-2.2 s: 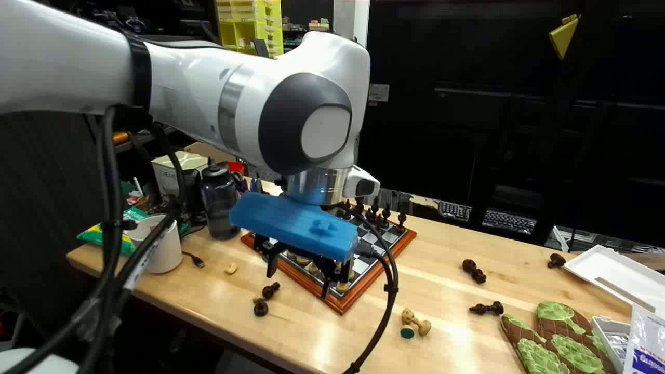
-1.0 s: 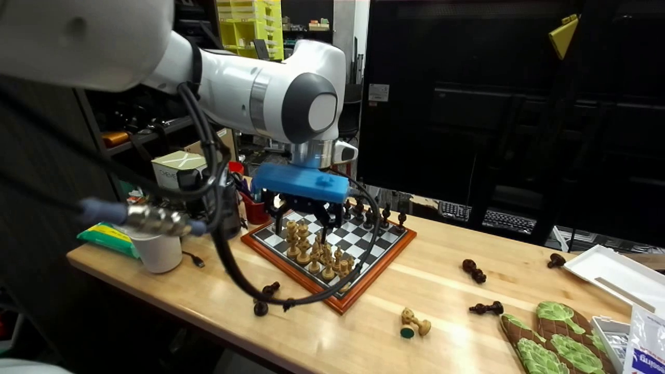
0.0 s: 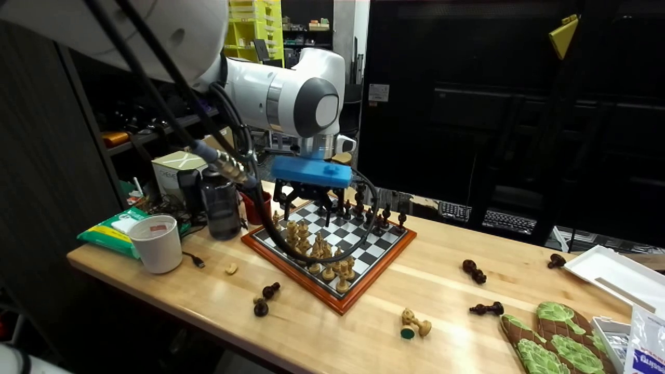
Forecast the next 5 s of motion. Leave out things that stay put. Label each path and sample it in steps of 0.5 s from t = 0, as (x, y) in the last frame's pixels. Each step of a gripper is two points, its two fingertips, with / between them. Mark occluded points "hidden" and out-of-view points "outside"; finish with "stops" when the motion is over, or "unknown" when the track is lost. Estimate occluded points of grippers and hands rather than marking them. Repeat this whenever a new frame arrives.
gripper: (326, 226)/(289, 220) (327, 213)/(293, 208) (325, 209)/(294, 204) (329, 207)/(300, 201) (335, 209)/(308, 204) (336, 211)/(309, 205) (337, 217)/(313, 210) (337, 219)/(314, 211) (339, 221)/(316, 212) (341, 223)/(319, 215) (343, 224)/(322, 216)

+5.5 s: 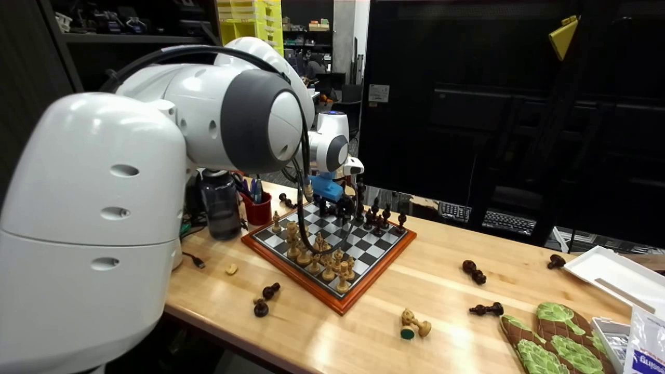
black chess piece: (340, 208) (340, 208) (340, 208) (340, 208) (339, 208) (336, 206) (333, 202) (331, 197) (328, 190) (324, 185) (315, 185)
gripper: (344, 222)/(323, 214) (338, 218)/(330, 215) (336, 217)/(332, 215) (336, 216)/(332, 215) (336, 215)/(332, 213) (335, 214)/(330, 212) (334, 209)/(329, 208) (335, 206)/(330, 205) (334, 200)/(329, 199) (332, 195)/(327, 195) (322, 195)/(317, 195)

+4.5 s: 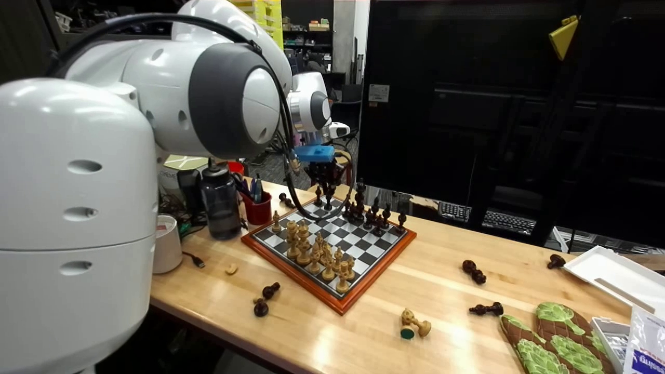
black chess piece: (324, 185) (315, 185) (322, 197) (330, 210) (332, 217) (333, 223) (333, 229) stops
gripper: (332, 195)/(327, 195) (323, 195)/(318, 194) (319, 208)/(313, 207) (331, 226)/(324, 224) (338, 228)/(332, 228) (340, 229)/(335, 230) (342, 228)/(332, 229) (344, 220)/(322, 223) (337, 213)/(313, 217) stops

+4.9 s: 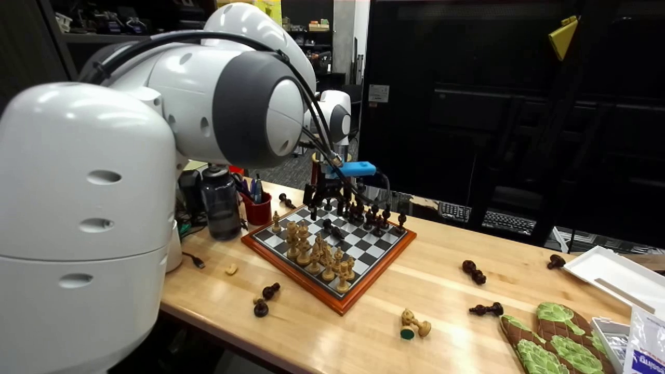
gripper: (339, 216)/(315, 221) (337, 218)/(314, 222) (337, 215)/(316, 220) (336, 209)/(320, 215) (336, 209)/(320, 216) (342, 210)/(325, 216) (345, 206)/(328, 215) (336, 207)/(321, 220) stops

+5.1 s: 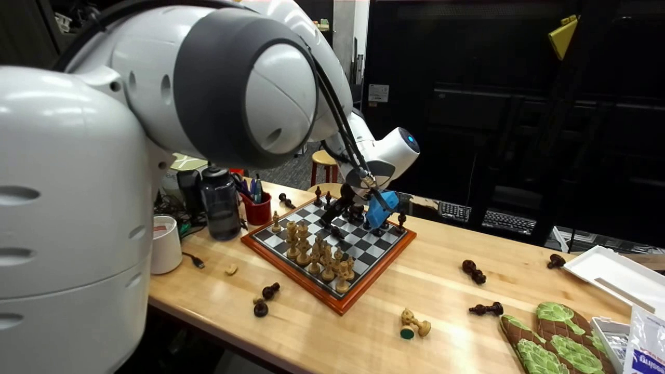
black chess piece: (334, 230) (334, 230) (334, 230) (334, 230) (333, 228) (330, 226) (326, 222) (323, 219) (321, 221) (322, 223) (329, 222)
gripper: (337, 211)/(321, 224) (337, 216)/(322, 229) (337, 220)/(322, 233) (337, 222)/(323, 235) (331, 226)/(325, 232) (328, 223)/(324, 227) (328, 223)/(324, 226) (328, 223)/(324, 226) (326, 227)/(322, 229) (327, 229)/(323, 231) (335, 228)/(331, 231)

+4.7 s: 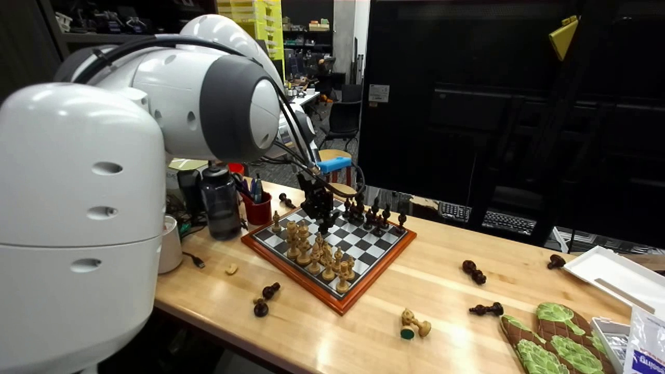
black chess piece: (324, 223) (333, 221) (338, 224) stops
gripper: (330, 228)/(326, 231) (339, 226)/(336, 229) (346, 226)/(343, 229) (348, 230)/(345, 233) (350, 226)/(342, 233) (349, 218)/(335, 231) (348, 210)/(333, 222) (344, 199)/(330, 211) stops

